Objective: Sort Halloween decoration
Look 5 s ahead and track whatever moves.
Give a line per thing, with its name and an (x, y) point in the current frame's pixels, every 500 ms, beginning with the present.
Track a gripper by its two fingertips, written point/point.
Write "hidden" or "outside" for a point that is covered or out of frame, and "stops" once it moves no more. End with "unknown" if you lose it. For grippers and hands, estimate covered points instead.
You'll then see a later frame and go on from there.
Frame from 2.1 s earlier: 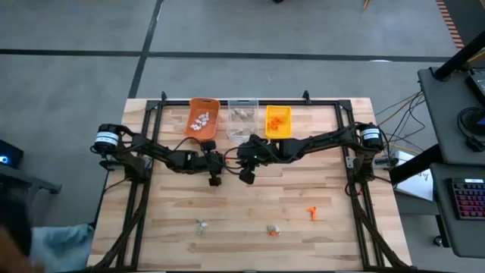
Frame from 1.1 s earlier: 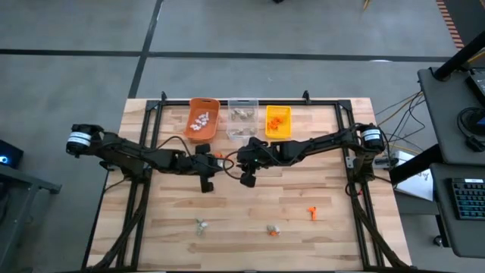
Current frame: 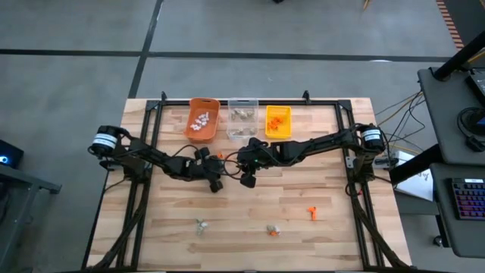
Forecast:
small white ghost decoration: (221, 162) hidden hidden hidden hidden hidden hidden (195, 120) stops
robot's left gripper: (221, 165)/(223, 170) (219, 167)/(219, 168) (201, 123)/(201, 123) (201, 112)/(202, 112) (193, 109)/(195, 112) (206, 115)/(209, 119) (222, 144)/(224, 149) (228, 160)/(229, 165) (218, 155)/(219, 161) (212, 152)/(213, 157) (213, 152)/(214, 158)
robot's right gripper: (237, 166)/(238, 162) (237, 166)/(238, 163) (237, 166)/(238, 163) (237, 166)/(238, 162) (237, 166)/(238, 163) (243, 171)/(244, 168) (256, 185)/(257, 182) (265, 198)/(266, 194) (285, 200)/(287, 197) (306, 211)/(306, 207) (311, 215)/(311, 208)

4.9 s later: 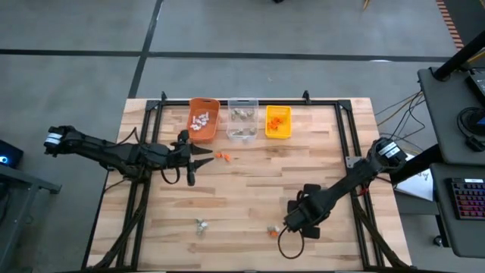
robot's left gripper: (213, 152)/(214, 158) (213, 152)/(214, 158) (213, 152)/(214, 158) (215, 154)/(216, 159) (217, 156)/(219, 161) (217, 154)/(218, 159) (217, 157)/(218, 161) (213, 178)/(214, 183) (208, 199)/(207, 204) (203, 208)/(202, 213) (198, 216)/(198, 220)
robot's right gripper: (309, 216)/(310, 209) (311, 213)/(312, 207) (306, 207)/(306, 207) (268, 188)/(268, 188) (265, 129)/(265, 128) (277, 118)/(278, 118) (273, 118)/(278, 115) (266, 123)/(269, 119) (255, 144)/(257, 141) (253, 152)/(254, 148) (252, 157)/(253, 154)

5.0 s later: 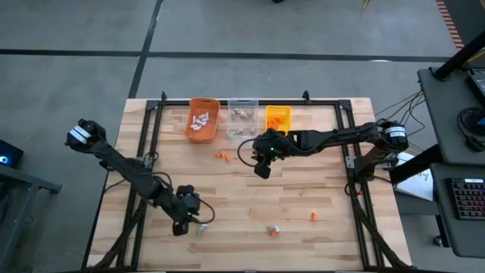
robot's right gripper: (252, 157)/(253, 154) (251, 160)/(252, 156) (251, 160)/(252, 156) (250, 159)/(251, 156) (250, 160)/(251, 157) (250, 160)/(251, 157) (250, 161)/(251, 158) (250, 170)/(251, 167) (249, 175)/(250, 172) stops

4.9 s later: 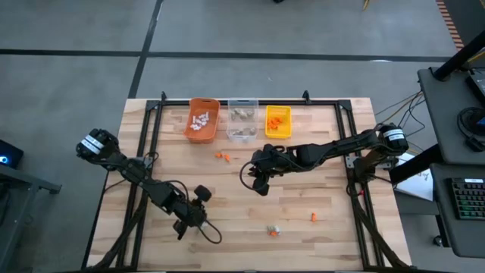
small gray skull decoration: hidden hidden (215, 183) (220, 185) (225, 183) (227, 179) (228, 179) (229, 178) (230, 164) (232, 137) hidden
robot's left gripper: (204, 215)/(203, 216) (206, 212)/(206, 212) (214, 188)/(214, 188) (221, 185)/(221, 185) (225, 184)/(225, 184) (229, 178)/(229, 178) (229, 177)/(229, 177) (229, 177)/(229, 177) (225, 170)/(229, 176) (224, 169)/(228, 177) (218, 164)/(222, 170)
robot's right gripper: (249, 173)/(250, 171) (249, 173)/(250, 171) (237, 172)/(238, 168) (237, 183)/(236, 179) (236, 187)/(233, 176) (230, 186)/(228, 174) (228, 185)/(226, 175) (227, 179)/(227, 176) (228, 175)/(227, 171) (234, 138)/(234, 136) (242, 119)/(243, 117)

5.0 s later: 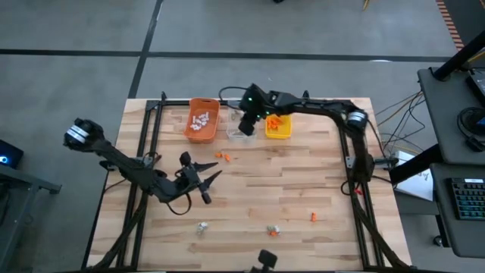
robot's left gripper: (218, 164)/(222, 170) (216, 164)/(219, 169) (214, 163)/(218, 169) (204, 157)/(207, 162) stops
robot's right gripper: (242, 119)/(243, 117) (240, 122)/(242, 118) (239, 123)/(242, 117) (231, 144)/(232, 138) (224, 161)/(225, 155) (225, 163)/(226, 158) (229, 156)/(231, 150) (226, 161)/(230, 155) (226, 159)/(228, 156) (228, 161)/(229, 160) (244, 150)/(245, 149)

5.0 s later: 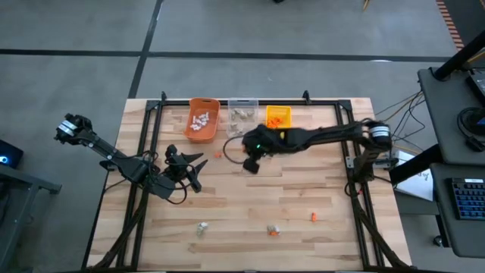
robot's left gripper: (204, 154)/(207, 159) (204, 154)/(207, 159) (204, 154)/(207, 159) (204, 155)/(208, 160) (204, 155)/(208, 160) (204, 155)/(208, 160) (209, 163)/(212, 169) (211, 162)/(214, 167) stops
robot's right gripper: (244, 150)/(245, 149) (276, 122)/(277, 121) (278, 119)/(280, 118) (276, 121)/(278, 120) (275, 124)/(277, 122) (275, 125)/(277, 123) (271, 123)/(275, 120) (264, 141)/(265, 138) (275, 185)/(275, 182) (300, 205)/(301, 203) (324, 216)/(326, 215)

